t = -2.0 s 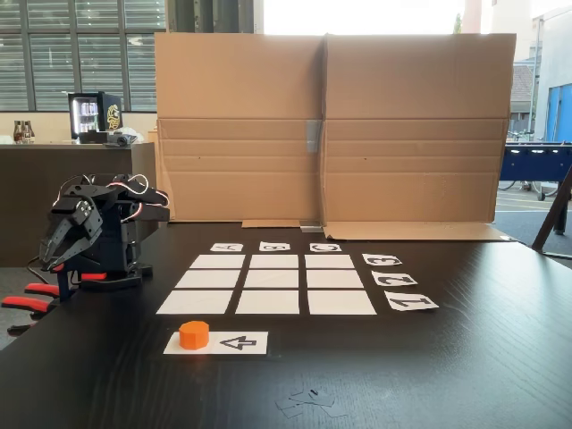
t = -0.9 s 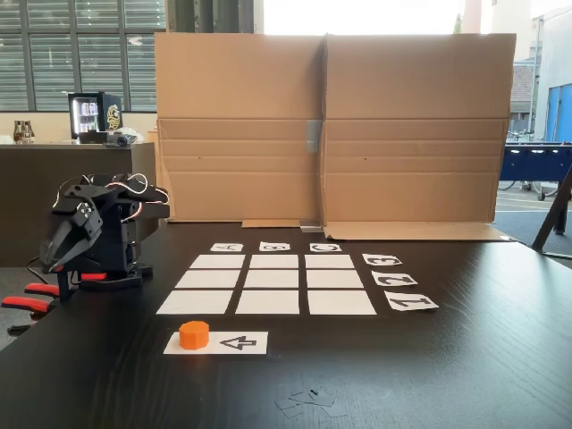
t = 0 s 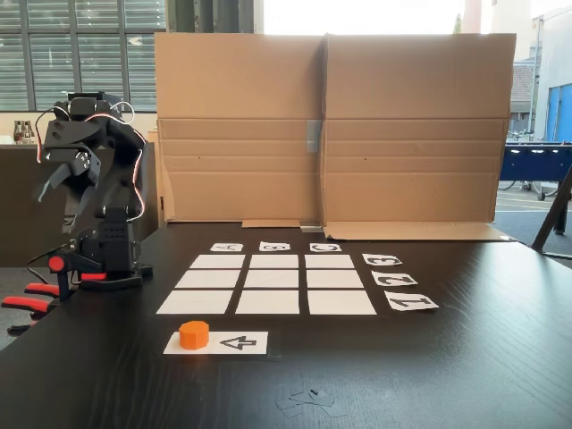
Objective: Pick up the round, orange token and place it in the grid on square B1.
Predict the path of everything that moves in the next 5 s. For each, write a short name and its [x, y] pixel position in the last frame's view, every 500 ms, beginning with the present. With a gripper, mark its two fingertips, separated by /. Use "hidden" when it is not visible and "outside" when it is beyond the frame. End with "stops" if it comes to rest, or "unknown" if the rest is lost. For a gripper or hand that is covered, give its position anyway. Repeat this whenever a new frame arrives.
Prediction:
orange token: [194, 335] [194, 335] [194, 335] [194, 335] [194, 335] [194, 335] [194, 335] [194, 335] [194, 335] [192, 335] [189, 324]
black robot gripper: [67, 234]/[39, 201] [67, 236]/[69, 230] [84, 251]/[88, 248] [130, 273]/[138, 277] [159, 289]/[179, 292] [176, 307]/[203, 309] [179, 316]/[206, 321] [183, 324]/[209, 333] [185, 332]/[212, 345] [185, 334]/[207, 349] [183, 324]/[193, 333]

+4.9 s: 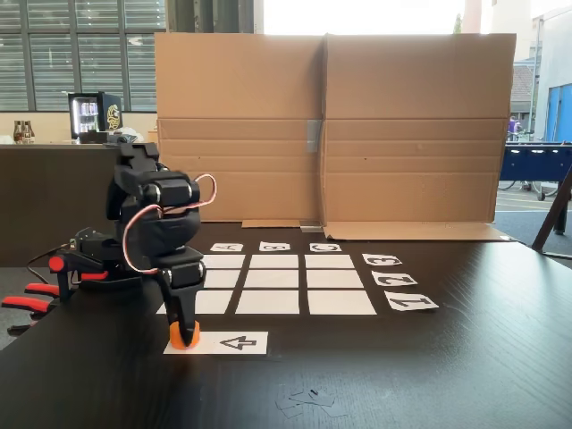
orange token: [184, 335] [206, 277] [229, 219] [240, 228] [249, 254] [257, 280] [259, 290] [260, 295] stops
black robot gripper: [179, 334]/[188, 346] [199, 281]/[213, 283] [219, 228]/[238, 220] [230, 236]/[250, 230] [239, 260]/[259, 259] [248, 284]/[267, 287] [249, 293]/[269, 299] [244, 299]/[284, 306] [229, 287]/[276, 273] [119, 248]/[131, 245] [79, 247]/[80, 246]

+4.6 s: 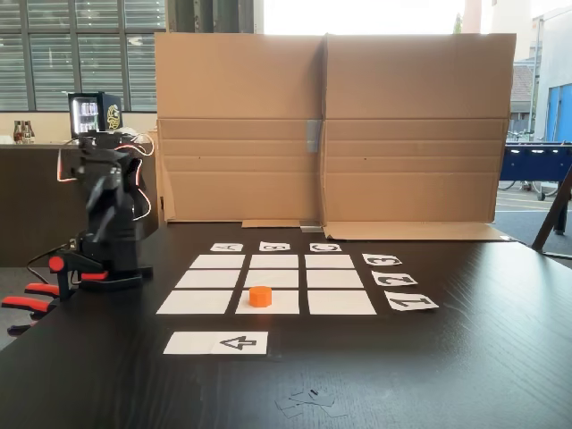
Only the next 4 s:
black robot gripper: [92, 240]/[96, 240] [75, 249]/[77, 248] [59, 258]/[58, 256] [42, 267]/[38, 264] stops

